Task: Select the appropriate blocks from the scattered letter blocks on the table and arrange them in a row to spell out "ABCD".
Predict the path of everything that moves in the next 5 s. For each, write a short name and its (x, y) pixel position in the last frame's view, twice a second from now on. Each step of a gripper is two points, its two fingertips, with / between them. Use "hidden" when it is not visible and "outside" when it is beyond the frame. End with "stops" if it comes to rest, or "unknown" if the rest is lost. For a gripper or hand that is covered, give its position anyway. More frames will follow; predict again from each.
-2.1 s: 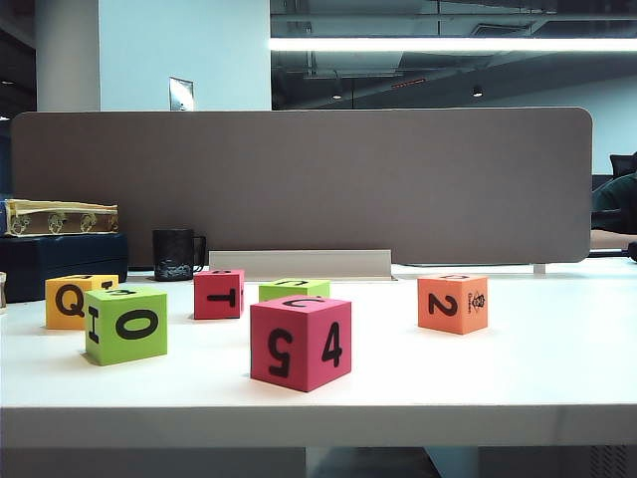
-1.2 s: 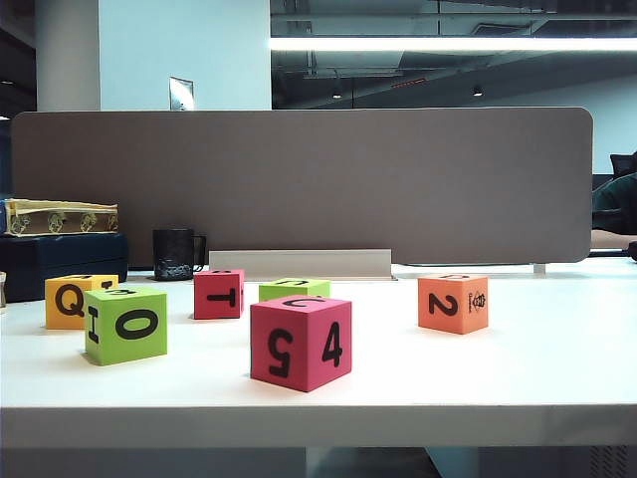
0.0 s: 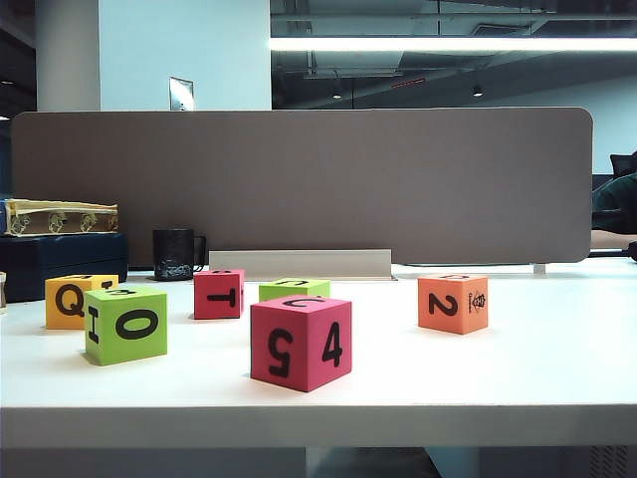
robot's left gripper: outside outside outside/(0, 73) (19, 101)/(23, 99) (47, 112)/(50, 111) (90, 152)/(93, 152) (110, 178)/(113, 178) (71, 219)/(117, 218) (57, 270)/(121, 270) (46, 288)/(111, 288) (55, 296)/(97, 296)
robot's right gripper: outside outside outside (443, 21)/(445, 23) (430, 35)/(432, 36) (414, 66)/(416, 67) (376, 12)/(378, 14) (296, 33)/(299, 34) (292, 41)/(294, 42) stops

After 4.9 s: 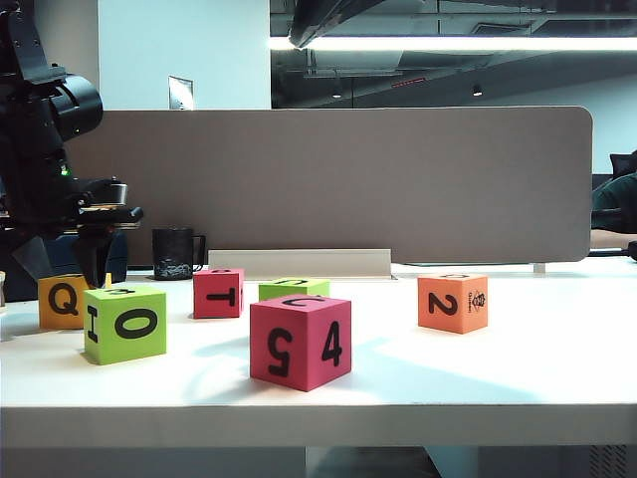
yellow Q block: (75, 301) (100, 300) (164, 300) (176, 299) (174, 305) stops
red T and 4 block: (219, 294) (219, 294) (219, 294) (219, 294) (219, 294) (219, 294) (219, 294) (219, 294) (219, 294) (222, 295) (247, 289)
robot's left gripper: (54, 295)/(98, 296) (85, 299)/(126, 294) (147, 300)/(188, 294) (157, 300)/(199, 293) (150, 308)/(214, 296) (163, 273)/(230, 260) (175, 257)/(239, 246) (196, 268)/(258, 259) (195, 274)/(247, 271) (203, 282)/(242, 279) (232, 280)/(271, 275)
robot's right gripper: (295, 43)/(297, 45) (295, 43)/(297, 45) (297, 46)/(299, 47) (298, 46)/(300, 48) (299, 48)/(302, 49) (302, 49)/(304, 51) (318, 58)/(320, 60) (325, 62)/(327, 63) (333, 68)/(335, 69) stops

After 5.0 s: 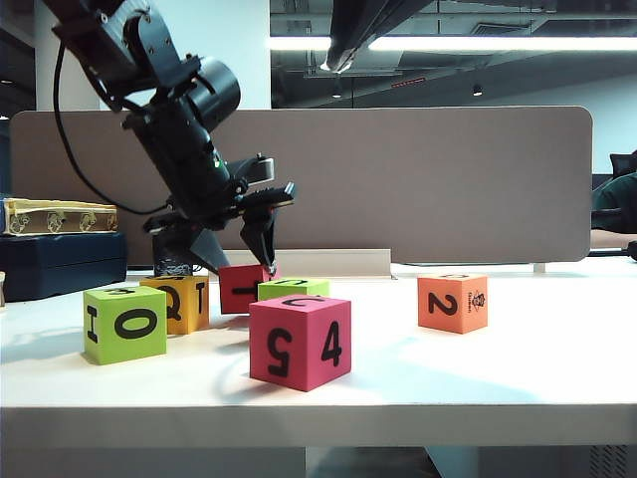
red T and 4 block: (248, 289) (247, 302) (247, 299) (238, 300) (234, 301) (230, 305) stops
robot's left gripper: (232, 279)/(271, 274) (226, 293)/(269, 288) (217, 269)/(257, 265) (214, 277)/(254, 274) (217, 287)/(257, 285) (215, 293)/(258, 290) (213, 290)/(270, 285) (249, 246)/(302, 230) (271, 249)/(327, 241) (275, 282)/(333, 275) (276, 301)/(334, 296)
robot's right gripper: (333, 68)/(335, 69) (333, 68)/(335, 69) (333, 68)/(335, 69) (334, 69)/(336, 70) (335, 70)/(337, 71) (337, 71)/(339, 72) (337, 72)/(340, 73) (340, 68)/(342, 69) (407, 58)/(409, 59) stops

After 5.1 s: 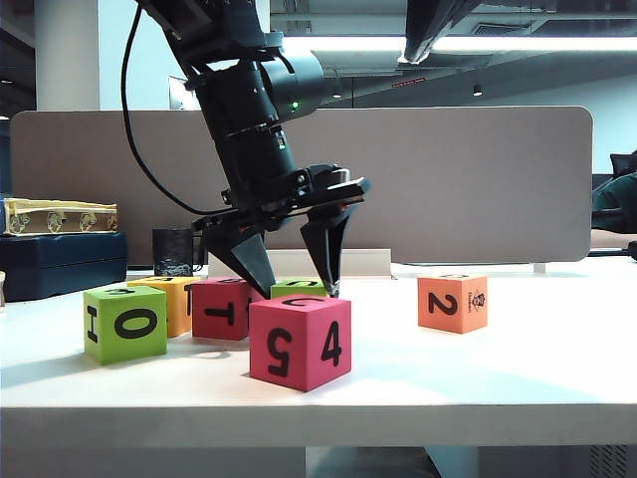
green 5 block: (302, 310) (305, 290) (265, 270) (236, 267) (251, 281) stops
pink C block with 5 and 4: (301, 341) (301, 341) (301, 341) (301, 341) (301, 341) (301, 341) (301, 341) (301, 341) (300, 341) (300, 336) (314, 307)
robot's left gripper: (277, 303)/(335, 298) (296, 292)/(337, 289) (250, 260)/(285, 262) (211, 261)/(246, 261) (208, 256)/(258, 256) (231, 193)/(277, 173) (242, 250)/(299, 232) (245, 308)/(322, 298) (265, 306)/(341, 306) (280, 343)/(331, 349) (302, 302)/(345, 309)
robot's right gripper: (410, 60)/(412, 61) (410, 60)/(412, 61) (410, 60)/(412, 61) (410, 60)/(412, 61) (410, 60)/(412, 61) (410, 60)/(412, 61) (410, 60)/(412, 61) (431, 27)/(433, 28) outside stops

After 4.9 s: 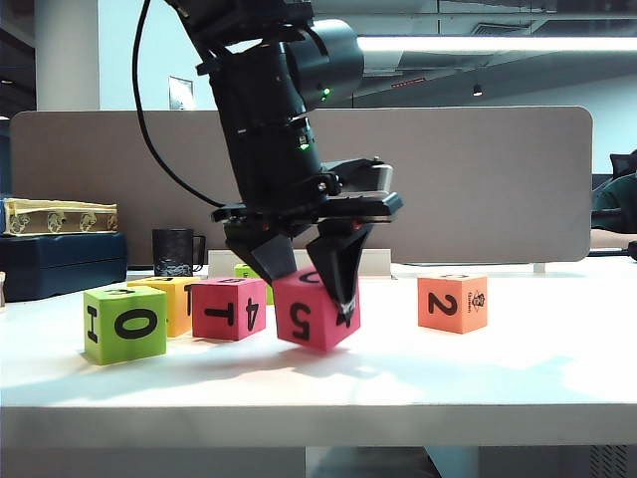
pink C block with 5 and 4: (317, 308) (297, 300) (298, 306) (305, 309) stops
orange 2 block: (453, 303) (453, 303) (453, 303) (453, 303) (453, 303) (453, 303) (453, 303) (453, 303) (450, 302) (439, 300) (434, 299)
robot's left gripper: (301, 308)/(345, 315) (276, 292)/(321, 294) (280, 304)/(328, 304) (290, 267)/(354, 264) (241, 166)/(292, 168) (230, 97)/(235, 96) (203, 60)/(206, 59) (204, 18)/(207, 16) (208, 16)/(211, 14) stops
robot's right gripper: outside outside outside outside (485, 35)/(487, 35) (470, 151)/(472, 150) (466, 211)/(468, 210) (510, 272)/(512, 271) (495, 281)/(498, 281) (473, 297)/(475, 296) (457, 283)/(459, 283)

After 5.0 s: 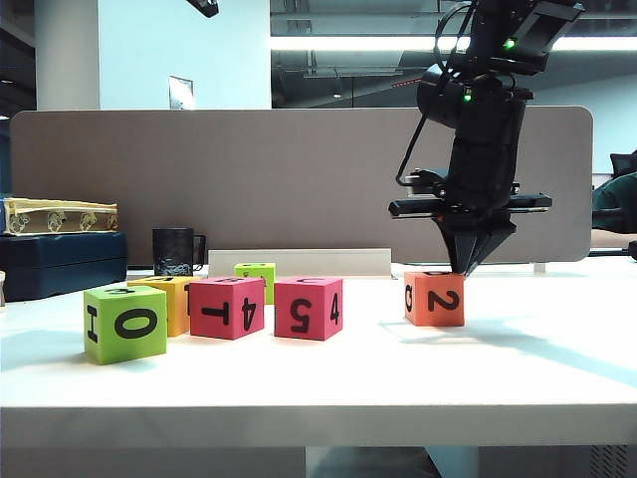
orange 2 block: (434, 299) (434, 299) (434, 299) (434, 299) (428, 298) (409, 293) (387, 286) (390, 300) (393, 311) stops
robot's left gripper: (211, 14)/(213, 13) (200, 19)/(203, 18) (201, 17)/(204, 16) (201, 17)/(204, 17) (201, 18)/(204, 17) (201, 17)/(204, 16) (201, 18)/(203, 17) (200, 18)/(203, 17) stops
robot's right gripper: (458, 283)/(460, 283) (473, 262)/(476, 261) (409, 250)/(470, 259) (400, 284)/(466, 291) (411, 284)/(447, 288) (395, 262)/(433, 270) (372, 265)/(411, 275) (374, 290)/(415, 299) (350, 285)/(424, 305) (351, 234)/(420, 252) (444, 257)/(447, 257)

